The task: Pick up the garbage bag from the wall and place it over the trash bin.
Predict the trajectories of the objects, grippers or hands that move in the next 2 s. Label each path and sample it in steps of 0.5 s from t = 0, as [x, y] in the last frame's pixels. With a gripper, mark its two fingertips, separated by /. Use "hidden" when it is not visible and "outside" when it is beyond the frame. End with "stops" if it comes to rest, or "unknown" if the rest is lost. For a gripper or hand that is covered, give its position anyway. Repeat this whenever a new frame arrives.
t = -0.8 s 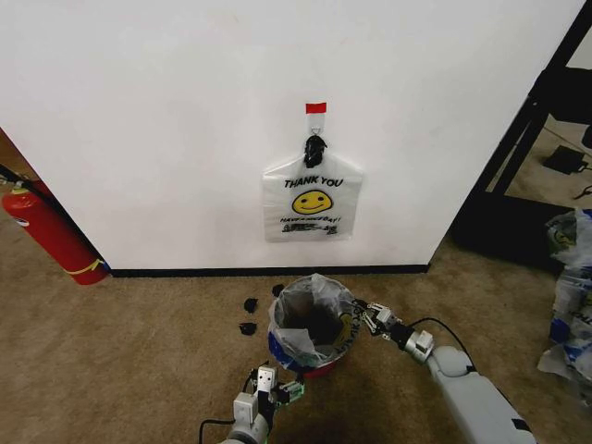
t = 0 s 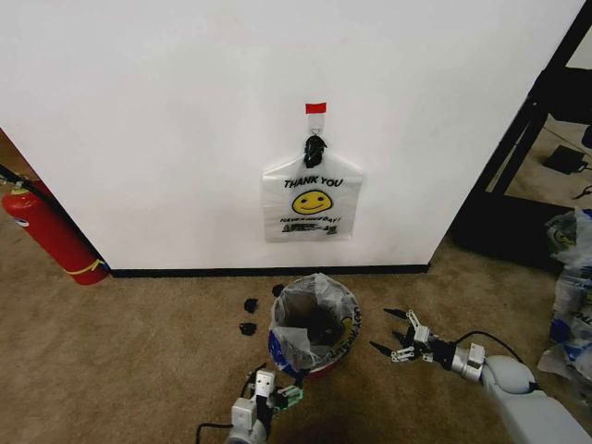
robot's left gripper: [269, 366]/[302, 373] [245, 343]/[281, 352] [183, 254]/[224, 260] [151, 242]/[194, 242] [153, 244]/[196, 243]
robot's right gripper: [385, 311]/[374, 341] [392, 289]/[376, 317] [426, 249]/[389, 260] [422, 271]/[380, 274] [421, 271]/[378, 274]

